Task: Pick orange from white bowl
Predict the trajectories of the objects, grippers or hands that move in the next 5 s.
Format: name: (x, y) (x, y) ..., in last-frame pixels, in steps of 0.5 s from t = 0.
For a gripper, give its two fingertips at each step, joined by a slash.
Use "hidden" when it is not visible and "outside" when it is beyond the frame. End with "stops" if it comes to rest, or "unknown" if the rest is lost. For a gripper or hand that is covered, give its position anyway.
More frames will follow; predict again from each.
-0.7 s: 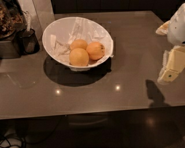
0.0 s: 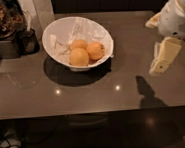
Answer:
robot gripper: (153, 73)/(147, 25) (135, 59)/(124, 16) (128, 52)/(117, 10) (121, 49)/(109, 11) (116, 47)/(104, 12) (111, 45)/(101, 14) (107, 45)/(98, 17) (104, 47)/(96, 21) (101, 48)/(93, 25) (99, 51)/(90, 30) (95, 53)/(87, 35)

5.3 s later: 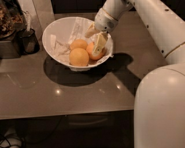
orange: (95, 51) (95, 51) (95, 51) (95, 51) (95, 51) (95, 50) (95, 50) (94, 50) (94, 50) (95, 46) (98, 37)
robot gripper: (95, 54)/(86, 36) (96, 55)/(88, 38) (97, 56)/(89, 39) (97, 57)/(89, 40) (98, 58)/(90, 41) (96, 57)/(88, 41) (94, 57)/(88, 41) (94, 57)/(89, 42) (93, 58)/(89, 42) (95, 54)/(90, 38) (97, 47)/(92, 30)

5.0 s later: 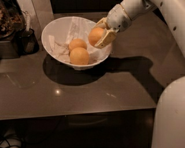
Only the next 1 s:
orange: (98, 37) (106, 30) (119, 29)
robot gripper: (97, 47)/(92, 30) (105, 41)/(99, 21) (116, 41)/(110, 19)

